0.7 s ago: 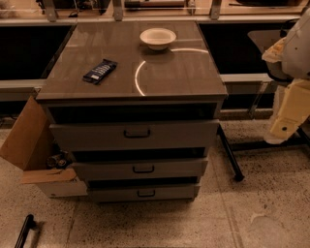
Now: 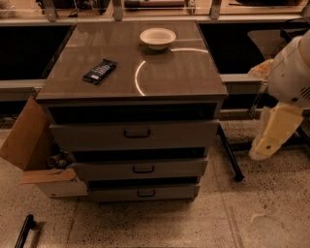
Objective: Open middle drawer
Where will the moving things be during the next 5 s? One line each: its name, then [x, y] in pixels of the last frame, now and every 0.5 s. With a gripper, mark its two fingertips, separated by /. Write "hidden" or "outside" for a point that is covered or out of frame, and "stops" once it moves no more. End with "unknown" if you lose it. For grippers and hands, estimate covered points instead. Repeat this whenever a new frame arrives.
gripper with yellow fingers: [249, 74]/[255, 156] [226, 104]/[234, 181] [204, 134]/[213, 206] [193, 150]/[203, 217] [183, 166]/[192, 227] [176, 176]/[185, 234] [175, 175]/[184, 232] [181, 168]/[188, 220] [185, 163]/[189, 211] [184, 157]/[187, 203] [178, 153]/[182, 197]

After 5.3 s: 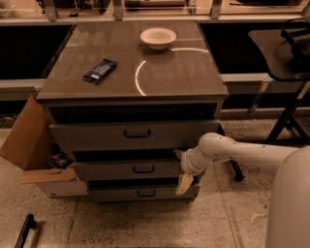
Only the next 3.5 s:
gray drawer with black handle: [140, 166] [140, 167] [139, 169] [139, 181] [139, 185] stops
gripper with yellow fingers: [174, 151]/[178, 194] [171, 154]/[175, 193] [170, 159]/[171, 189] [169, 186]/[171, 199] [168, 201]/[170, 208] [167, 211]/[168, 217] [169, 212]/[170, 217] [178, 191]/[186, 219]

